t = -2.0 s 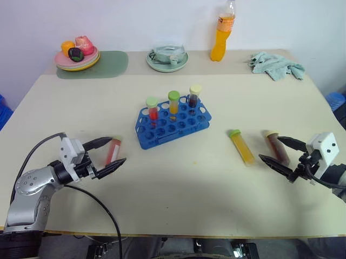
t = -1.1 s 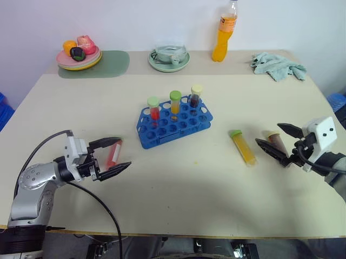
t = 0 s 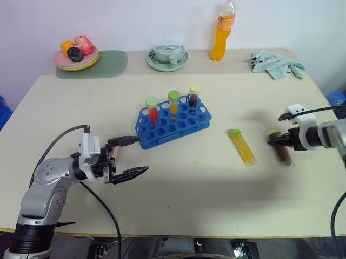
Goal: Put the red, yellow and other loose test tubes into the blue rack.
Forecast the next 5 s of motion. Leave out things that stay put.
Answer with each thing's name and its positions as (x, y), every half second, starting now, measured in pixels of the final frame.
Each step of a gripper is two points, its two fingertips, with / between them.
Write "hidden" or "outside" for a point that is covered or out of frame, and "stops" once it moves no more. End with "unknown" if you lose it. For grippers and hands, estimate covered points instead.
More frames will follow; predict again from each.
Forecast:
dark brown test tube with cream cap: (279, 148) (271, 142) (208, 105) (199, 102) (198, 102) (194, 106) (194, 110) (197, 112) (199, 112) (202, 112) (202, 112)
yellow test tube with green cap: (243, 147) (243, 147) (243, 147) hidden hidden hidden hidden (247, 140) (250, 142) (253, 142) (253, 143)
left gripper: (141, 139)/(149, 167) (139, 140)/(148, 168) (138, 135)/(148, 161) (136, 135)/(149, 160) (135, 137)/(148, 162) (135, 137)/(148, 161) (138, 136)/(151, 161) (143, 134)/(156, 159) (146, 136)/(157, 161) (148, 137)/(158, 162) (146, 141)/(158, 166)
right gripper: (268, 142)/(282, 137) (257, 138)/(268, 131) (199, 98)/(212, 93) (193, 94)/(206, 92) (191, 94)/(204, 92) (187, 100)/(199, 98) (190, 99)/(207, 87) (201, 92)/(223, 73) (229, 113)/(250, 99) (235, 132)/(254, 122) (238, 139)/(252, 129)

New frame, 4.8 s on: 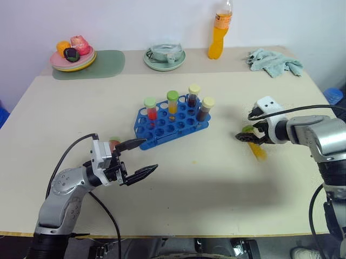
dark brown test tube with cream cap: (202, 112) (202, 112) (202, 112) (201, 111) (197, 110) stops
yellow test tube with green cap: (255, 143) (251, 142) (243, 138) (191, 117) (171, 106) (169, 108) (167, 109) (169, 110) (170, 111) (171, 116) (174, 118)
left gripper: (147, 140)/(158, 165) (145, 142)/(157, 167) (145, 141)/(157, 166) (124, 133)/(139, 151) (113, 129)/(130, 145) (110, 128)/(128, 144) (109, 127)/(128, 143) (110, 126)/(129, 142) (111, 125)/(130, 142) (111, 125)/(131, 141) (113, 125)/(127, 141)
right gripper: (235, 136)/(252, 126) (241, 142)/(252, 134) (232, 139)/(242, 131) (181, 116)/(194, 109) (163, 104)/(176, 97) (160, 106)/(173, 100) (159, 107)/(171, 102) (162, 108)/(174, 102) (162, 109)/(174, 104) (159, 113)/(174, 101) (166, 118)/(181, 99)

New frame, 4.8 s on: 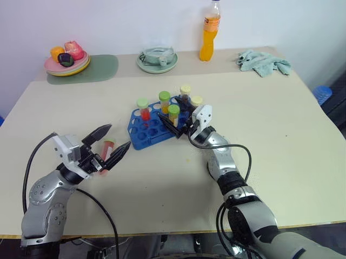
dark brown test tube with cream cap: (195, 110) (197, 110) (198, 111) (198, 111) (198, 111) (199, 111) (201, 111) stops
yellow test tube with green cap: (174, 118) (176, 118) (177, 118) (177, 118) (177, 118) (178, 118) (180, 118) stops
red test tube with light green cap: (106, 156) (108, 155) (110, 154) (110, 154) (108, 154) (114, 142) (132, 113) (150, 110) (164, 114) (164, 114) (161, 117)
left gripper: (112, 124)/(131, 141) (115, 126)/(120, 140) (117, 130)/(112, 139) (120, 140)/(115, 143) (121, 149)/(112, 147) (122, 141)/(116, 138) (132, 109)/(139, 110) (146, 104)/(159, 108) (159, 108)/(172, 113) (161, 109)/(173, 114) (157, 113)/(168, 117)
right gripper: (157, 113)/(175, 97) (179, 127)/(192, 103) (199, 139)/(206, 109) (203, 148)/(208, 116) (202, 157)/(205, 124) (199, 157)/(203, 125) (199, 156)/(203, 125) (203, 155)/(209, 125) (208, 157)/(215, 127) stops

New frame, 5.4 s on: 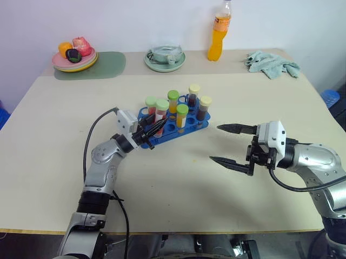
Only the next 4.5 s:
red test tube with light green cap: (161, 118) (160, 116) (163, 116) (157, 118) (154, 118) (157, 119) (163, 118) (163, 120) (161, 125) (161, 127)
left gripper: (156, 114)/(167, 119) (155, 111)/(167, 116) (159, 111)/(170, 117) (154, 113)/(165, 119) (151, 113)/(161, 119) (153, 114)/(163, 120) (159, 113)/(169, 119) (159, 115)/(169, 122) (152, 118)/(164, 133) (141, 122)/(154, 141)
right gripper: (209, 156)/(217, 127) (210, 155)/(218, 125) (210, 151)/(220, 122) (209, 149)/(221, 122) (207, 147)/(220, 120) (207, 147)/(221, 119) (212, 153)/(227, 126) (223, 164)/(238, 139) (221, 162)/(236, 138) (221, 161)/(237, 138)

